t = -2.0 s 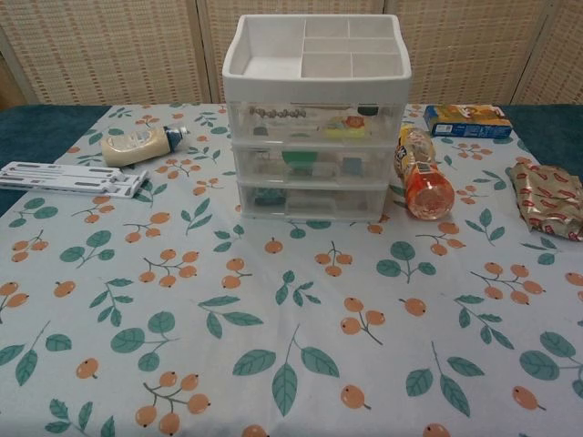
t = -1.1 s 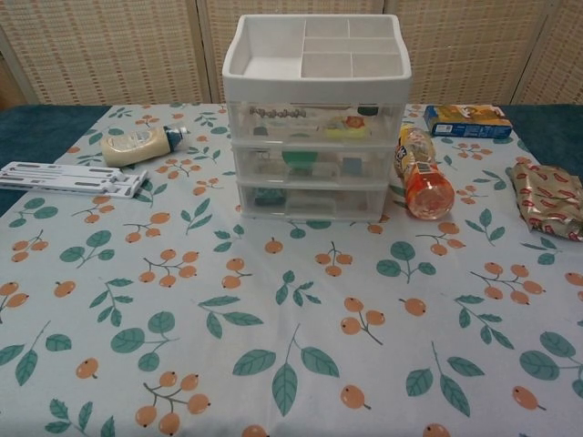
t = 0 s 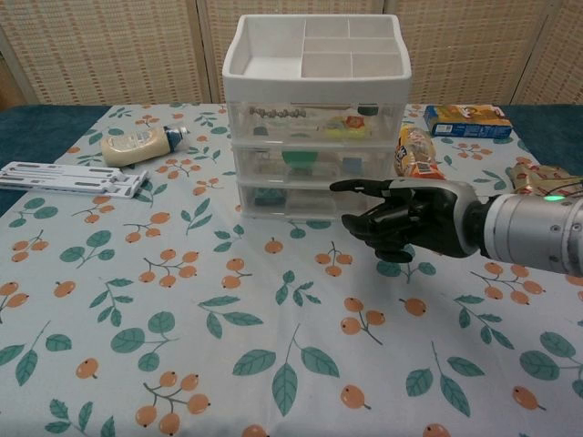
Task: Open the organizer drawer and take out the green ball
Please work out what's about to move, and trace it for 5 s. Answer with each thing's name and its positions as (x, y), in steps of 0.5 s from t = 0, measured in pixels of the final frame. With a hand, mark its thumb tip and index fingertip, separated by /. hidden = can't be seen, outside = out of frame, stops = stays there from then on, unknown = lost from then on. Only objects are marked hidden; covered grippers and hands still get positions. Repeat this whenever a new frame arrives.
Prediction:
green ball: (300, 155) (300, 155) (292, 154) (292, 154) (292, 159) (291, 171) (286, 178) (288, 178) (286, 183) (280, 197) (279, 211)
clear plastic drawer: (312, 151) (312, 151) (308, 149) (306, 149) (305, 157) (305, 170) (305, 172) (305, 172) (304, 177) (301, 190) (302, 204)
black and silver robot hand: (376, 254)/(331, 188) (331, 240)/(292, 178) (316, 238)/(281, 178) (318, 235)/(278, 179) (320, 247)/(276, 190) (330, 271)/(277, 209) (359, 281)/(297, 208) (398, 243)/(328, 172) (404, 242)/(333, 181) (404, 258)/(322, 208) (422, 265)/(326, 212)

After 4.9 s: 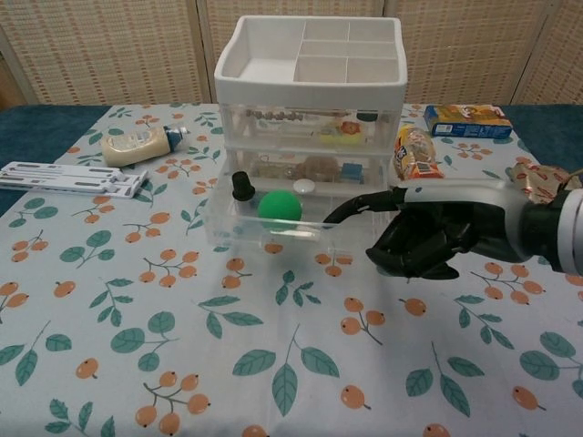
green ball: (280, 211) (278, 211) (280, 211) (281, 211) (281, 211) (273, 211) (263, 213) (268, 212) (273, 210) (279, 170) (416, 160)
black and silver robot hand: (417, 273)/(323, 226) (443, 233)/(339, 156) (374, 202)/(302, 154) (326, 194)/(272, 162) (315, 196)/(260, 169) (298, 196)/(248, 181) (302, 209)/(246, 193) (300, 216)/(247, 197) (298, 215)/(253, 198) (302, 181)/(260, 155) (435, 178)/(398, 140)

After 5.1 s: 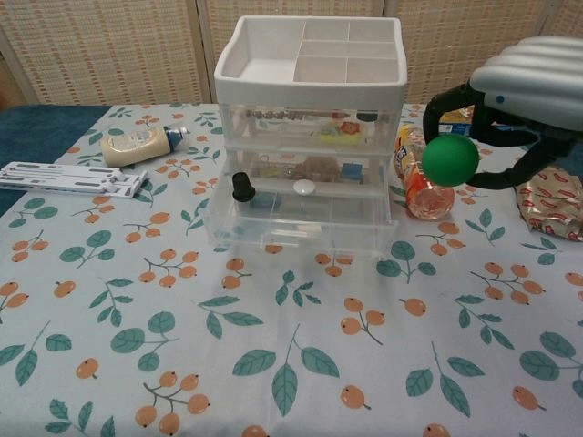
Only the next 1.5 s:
green ball: (450, 160) (453, 232) (429, 247) (406, 247)
black and silver robot hand: (468, 180)/(432, 140) (468, 249)/(439, 216) (445, 264)/(417, 230) (480, 220)/(435, 163)

